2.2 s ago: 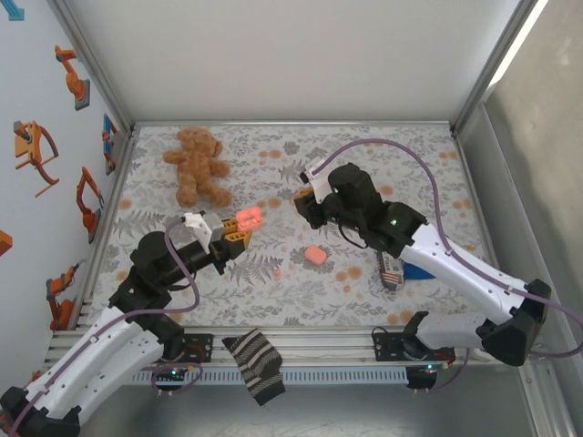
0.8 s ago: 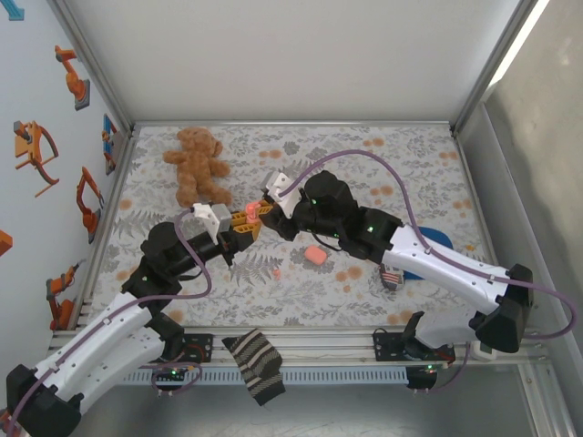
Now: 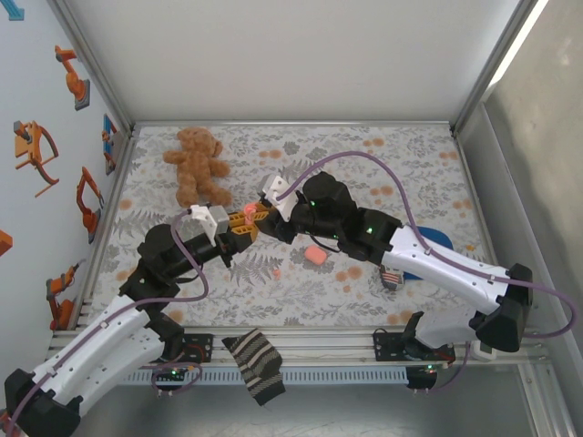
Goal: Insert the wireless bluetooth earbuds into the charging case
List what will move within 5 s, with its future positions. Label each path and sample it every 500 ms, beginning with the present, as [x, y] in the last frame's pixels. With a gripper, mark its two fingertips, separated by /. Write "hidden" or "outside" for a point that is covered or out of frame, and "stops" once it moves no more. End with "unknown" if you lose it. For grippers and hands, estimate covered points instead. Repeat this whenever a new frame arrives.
pink charging case: [254, 214] [252, 214] [247, 216] [237, 218] [235, 223] stops
pink earbud: [251, 215] [247, 218] [243, 221] [233, 223] [230, 229] stops
robot's left gripper: [253, 220]/[257, 225] [250, 220]/[254, 227] [244, 222]/[247, 228] [235, 223]/[239, 230] [233, 229]/[237, 236] stops
robot's right gripper: [253, 216]/[257, 208] [250, 217]/[262, 194] [272, 197]/[299, 172] [294, 196]/[325, 186] [286, 227]/[312, 220] [280, 245]/[296, 242] [267, 261]/[282, 259] [267, 270]/[281, 267] [267, 272]/[279, 269] stops

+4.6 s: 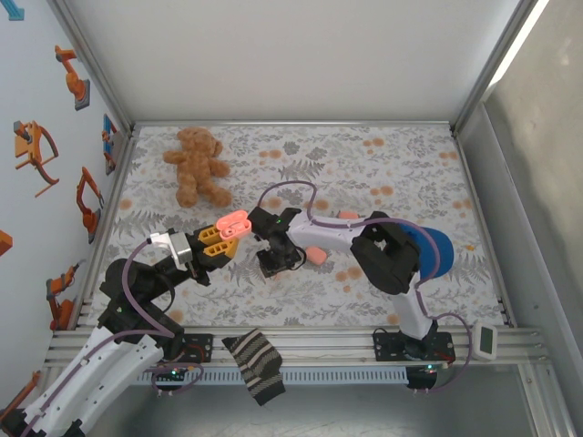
pink charging case: [233, 226] [233, 226] [233, 226] [233, 226] [234, 226] [238, 224] [245, 219] [254, 217] [263, 216] stops
pink earbud: [228, 232] [228, 232] [228, 232] [228, 232] [228, 232] [233, 230] [240, 224] [250, 222] [258, 221] stops
pink earbud: [277, 273] [277, 273] hidden hidden hidden hidden [299, 215] [293, 211] [285, 209] [277, 216] [272, 219]
robot's left gripper: [231, 231]/[235, 239] [231, 232]/[235, 239] [231, 231]/[234, 239] [231, 231]/[234, 239] [231, 231]/[235, 239] [234, 230]/[238, 237] [241, 226]/[244, 232] [255, 222]/[258, 228] [259, 224]/[262, 230] stops
robot's right gripper: [269, 274]/[278, 271] [270, 275]/[278, 271] [272, 277]/[279, 274] [273, 276]/[278, 273] [276, 270]/[280, 268] [292, 243]/[296, 240] [303, 213]/[308, 209] [295, 204]/[298, 198] [288, 203]/[291, 196] [279, 208]/[280, 201] [276, 215]/[278, 208]

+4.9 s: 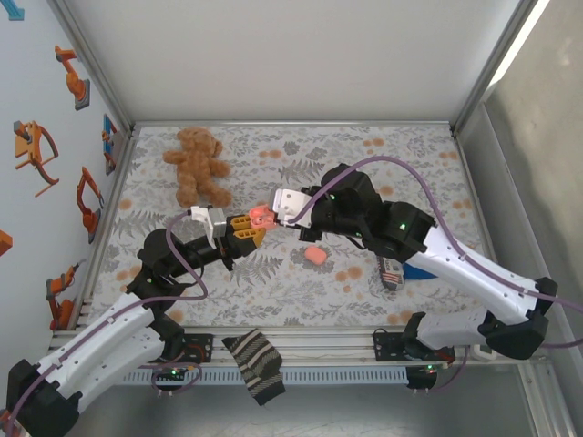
robot's right gripper: [277, 213]/[279, 206] [275, 218]/[276, 210] [274, 222]/[276, 213] [273, 225]/[276, 205] [284, 202]/[310, 162] [295, 186]/[318, 166] [276, 205]/[291, 194] [266, 217]/[278, 206] [266, 219]/[275, 209] [270, 220]/[279, 208] [273, 221]/[281, 208]

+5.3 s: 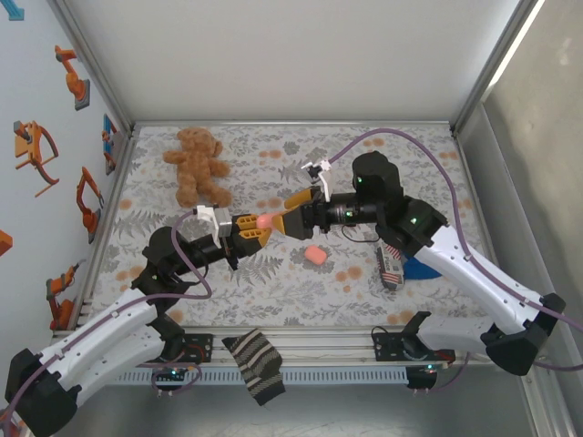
pink charging case: [269, 221] [268, 222] [268, 223] [272, 220] [276, 217] [286, 227] [294, 236] [297, 236] stops
robot's left gripper: [266, 224]/[268, 231] [264, 225]/[267, 231] [264, 227]/[267, 231] [266, 223]/[270, 225] [273, 219]/[277, 221] [288, 225]/[292, 225] [290, 237]/[295, 237] [285, 237]/[295, 236] [255, 205]/[274, 207] [181, 209]/[217, 207] [153, 214]/[191, 212]
robot's right gripper: [274, 220]/[285, 207] [306, 199]/[331, 186] [333, 193]/[370, 185] [347, 199]/[386, 193] [352, 202]/[391, 196] [352, 203]/[391, 197] [353, 204]/[392, 199] [355, 204]/[394, 198] [371, 201]/[412, 196] [392, 200]/[432, 201] [402, 211]/[438, 215]

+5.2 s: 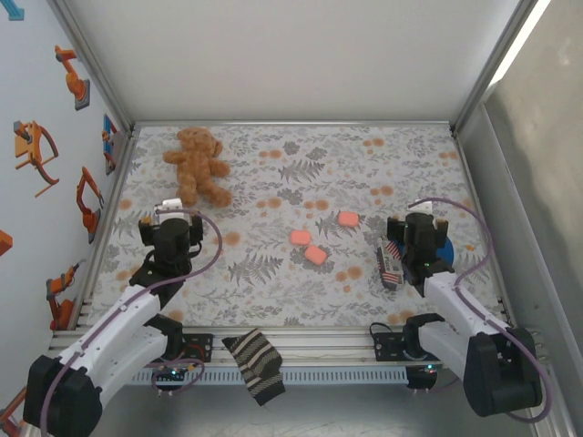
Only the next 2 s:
robot's left gripper: [151, 216]/[187, 213] [153, 221]/[187, 218] [164, 212]/[196, 212] [168, 210]/[199, 211] [162, 200]/[193, 199]
robot's right gripper: [399, 218]/[434, 221] [395, 212]/[428, 214] [387, 212]/[418, 213] [394, 199]/[425, 202] [395, 199]/[425, 203]

